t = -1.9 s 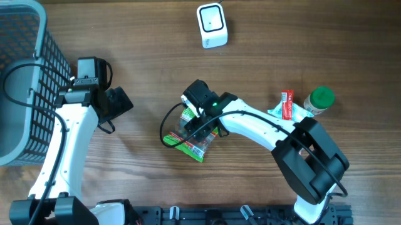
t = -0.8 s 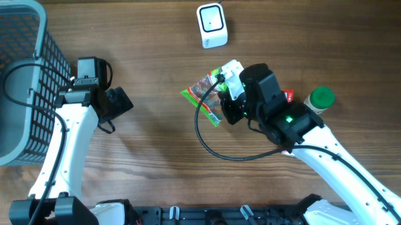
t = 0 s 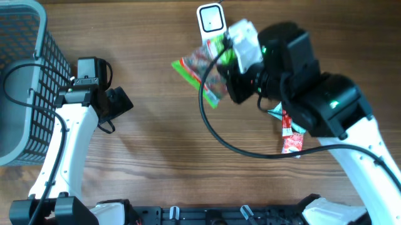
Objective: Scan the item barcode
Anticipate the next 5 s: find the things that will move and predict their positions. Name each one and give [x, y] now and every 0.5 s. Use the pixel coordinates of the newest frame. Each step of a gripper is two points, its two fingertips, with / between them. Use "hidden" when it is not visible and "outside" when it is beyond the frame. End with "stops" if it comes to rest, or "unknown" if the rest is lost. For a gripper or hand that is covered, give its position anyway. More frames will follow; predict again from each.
green snack bag: [206, 68] hidden hidden hidden hidden [209, 24] [231, 58] [253, 92] [262, 107] [262, 106] [262, 104]
light blue packet: [291, 116] hidden hidden hidden hidden [291, 116] [291, 116] [291, 116] [296, 118] [300, 119] [301, 120]
robot's right gripper: [220, 67]/[221, 66] [214, 20]/[215, 19] outside outside [200, 11]/[201, 10] [196, 17]/[197, 16] [220, 18]/[221, 17] [261, 87]/[261, 87] [264, 103]/[269, 103] [253, 80]/[279, 80] [248, 78]/[278, 79]

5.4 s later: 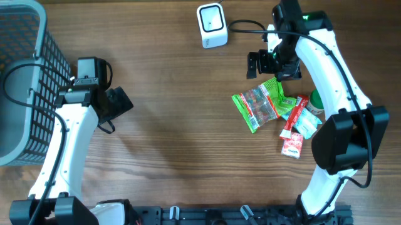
robot's left gripper: [94, 121]/[123, 105] [94, 121]/[123, 105] [94, 121]/[123, 105] [94, 121]/[123, 105] [94, 121]/[123, 105] [94, 121]/[123, 105] [94, 121]/[123, 105] [94, 121]/[123, 105] [94, 121]/[123, 105] [51, 130]/[85, 107] [41, 175]/[74, 157]
robot's right gripper: [248, 77]/[278, 79] [245, 65]/[274, 66] [240, 33]/[269, 33] [259, 5]/[295, 4] [330, 50]/[386, 40] [334, 113]/[384, 108] [296, 110]/[332, 107] [276, 120]/[310, 111] stops

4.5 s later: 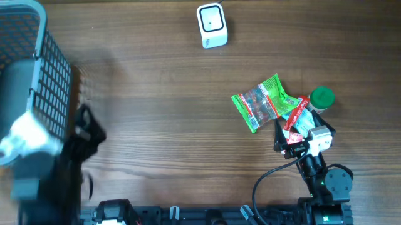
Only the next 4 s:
robot's left gripper: [51, 130]/[85, 107] [41, 175]/[74, 157] [66, 112]/[102, 117] [99, 114]/[126, 111] [103, 119]/[136, 118] stops

